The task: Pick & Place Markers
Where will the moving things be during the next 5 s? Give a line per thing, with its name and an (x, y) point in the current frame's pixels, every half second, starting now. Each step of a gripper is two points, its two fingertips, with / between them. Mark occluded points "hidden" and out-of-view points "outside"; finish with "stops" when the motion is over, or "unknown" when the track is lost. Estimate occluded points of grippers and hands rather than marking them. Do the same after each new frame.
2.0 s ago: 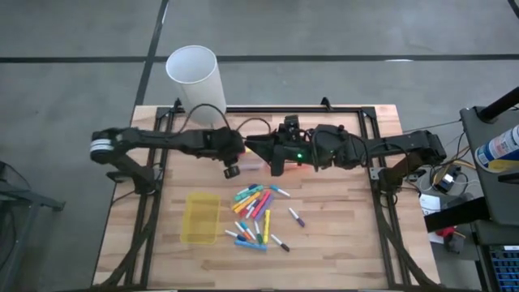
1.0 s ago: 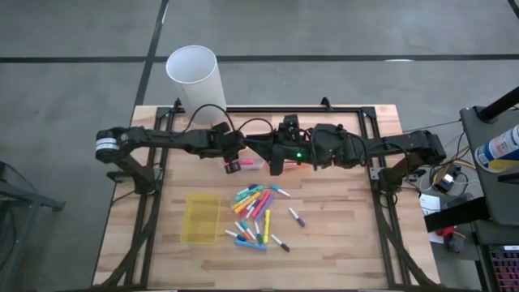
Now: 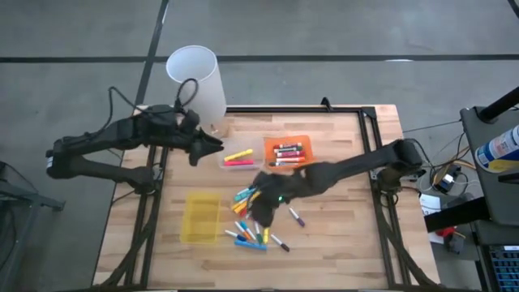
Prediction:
blue marker: (251, 245) (251, 245) hidden hidden hidden hidden (250, 202) (248, 181) (246, 160) (245, 151) (244, 150)
robot's right gripper: (248, 208)/(251, 203) (257, 247)/(258, 240) (257, 254)/(258, 247) (259, 253)/(259, 246) (260, 251)/(261, 244) (261, 243)/(262, 241) (265, 213)/(265, 210) (269, 163)/(270, 161) (259, 161)/(259, 158) (254, 153)/(255, 150) (254, 152)/(256, 145)

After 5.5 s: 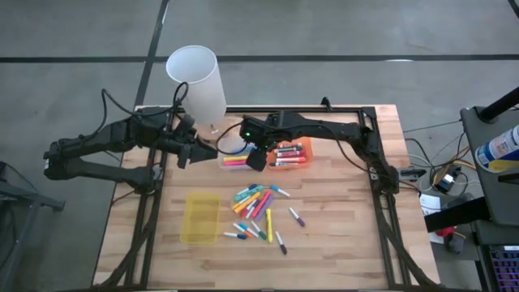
yellow marker: (269, 225) (269, 225) (269, 225) (269, 225) (269, 225) (273, 225) (274, 224) (246, 208) (238, 190) (230, 173) (222, 155)
robot's right gripper: (255, 155)/(260, 145) (253, 180)/(259, 171) (261, 200)/(271, 195) (263, 222)/(273, 217) (266, 225)/(276, 222) (269, 226)/(276, 222) (272, 222)/(274, 221) (243, 204)/(245, 202) (227, 172)/(228, 170) (221, 161)/(223, 159) (221, 158)/(223, 156)

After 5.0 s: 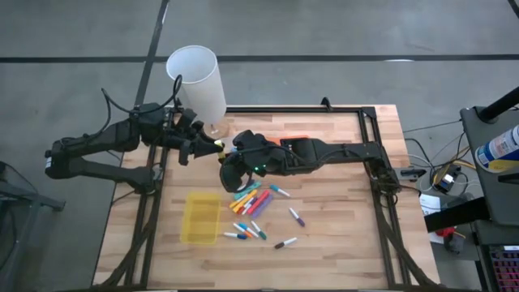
yellow marker: (222, 155) (225, 155) (234, 152) (240, 152) (246, 148) (246, 151) stops
robot's left gripper: (223, 146)/(222, 148) (226, 148)/(226, 151) (238, 147)/(239, 150) (242, 149)/(243, 153) (244, 141)/(245, 147) (234, 143)/(237, 148) (223, 138)/(225, 143) (216, 132)/(217, 136) stops
robot's right gripper: (221, 158)/(223, 156) (234, 173)/(238, 167) (249, 177)/(253, 172) (262, 181)/(265, 177) (261, 180)/(265, 176) (263, 182)/(266, 178) (267, 197)/(268, 194) (270, 203)/(270, 197) (265, 205)/(262, 196) (265, 207)/(262, 199) (269, 208)/(266, 201)

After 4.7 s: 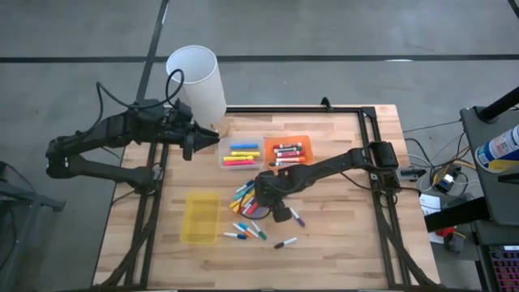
purple marker: (262, 207) (260, 205) (251, 201) (230, 195) (220, 164) (224, 152) (221, 141) (226, 143) (234, 145) (240, 147) (245, 149)
red marker: (258, 203) (257, 199) (255, 194) (251, 187) stops
orange marker: (245, 200) (241, 195) (238, 188) (235, 181) stops
teal marker: (247, 191) (246, 187) (245, 182) (244, 174) stops
robot's left gripper: (218, 134)/(219, 138) (218, 135)/(219, 139) (218, 135)/(219, 139) (218, 135)/(219, 139) (215, 135)/(215, 138) (214, 136)/(214, 139) (217, 137)/(217, 140) (224, 138)/(225, 140) (237, 142)/(239, 145) (232, 145)/(235, 150) (239, 134)/(245, 140)
robot's right gripper: (266, 207)/(263, 200) (272, 208)/(270, 202) (264, 209)/(264, 207) (241, 202)/(241, 200) (232, 173)/(232, 170) (230, 157)/(231, 155) (228, 150)/(229, 148) (242, 167)/(248, 158) (269, 172)/(275, 162) (280, 169)/(283, 158) (277, 168)/(278, 157)

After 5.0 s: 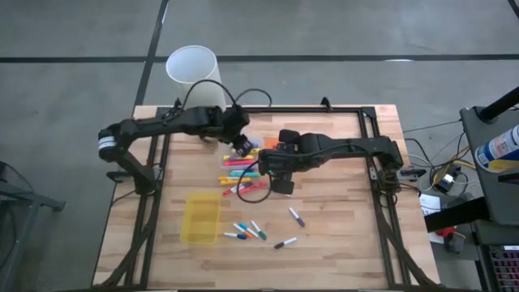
red marker: (251, 188) (251, 188) (251, 188) (251, 188) (252, 188) (250, 186) (240, 176) (230, 165) (223, 150) (227, 120) (230, 90)
robot's left gripper: (239, 134)/(245, 140) (233, 119)/(239, 123) (219, 115)/(224, 120) (217, 120)/(221, 126) (217, 120)/(221, 125) (217, 119)/(221, 125) (217, 119)/(221, 125) (217, 119)/(221, 125) (219, 123)/(222, 129) (206, 95)/(206, 101) (220, 95)/(220, 102)
robot's right gripper: (277, 168)/(278, 157) (259, 189)/(258, 187) (251, 196)/(251, 190) (256, 195)/(255, 185) (259, 190)/(258, 181) (259, 193)/(258, 185) (259, 192)/(259, 189) (247, 182)/(247, 179) (232, 158)/(233, 154) (240, 130)/(241, 127) (239, 100)/(240, 97)

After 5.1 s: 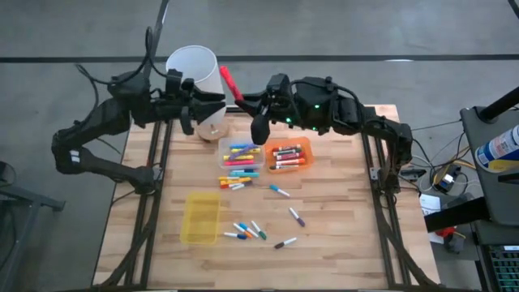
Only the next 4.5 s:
red marker: (231, 84) (230, 84) (229, 86) (225, 103) (229, 121) (234, 137) (238, 150) (238, 151) stops
robot's left gripper: (223, 96)/(224, 102) (230, 89)/(230, 95) (235, 89)/(235, 93) (229, 101)/(230, 104) (233, 126)/(234, 129) (239, 143)/(240, 146) (236, 148)/(236, 151) (234, 144)/(236, 152) (229, 137)/(233, 143) (217, 117)/(221, 123)
robot's right gripper: (237, 101)/(239, 98) (235, 101)/(237, 99) (234, 103)/(236, 101) (247, 117)/(253, 107) (256, 111)/(262, 102) (256, 114)/(261, 105) (254, 122)/(258, 113) (251, 122)/(256, 114) (253, 146)/(256, 137) (251, 172)/(253, 164)

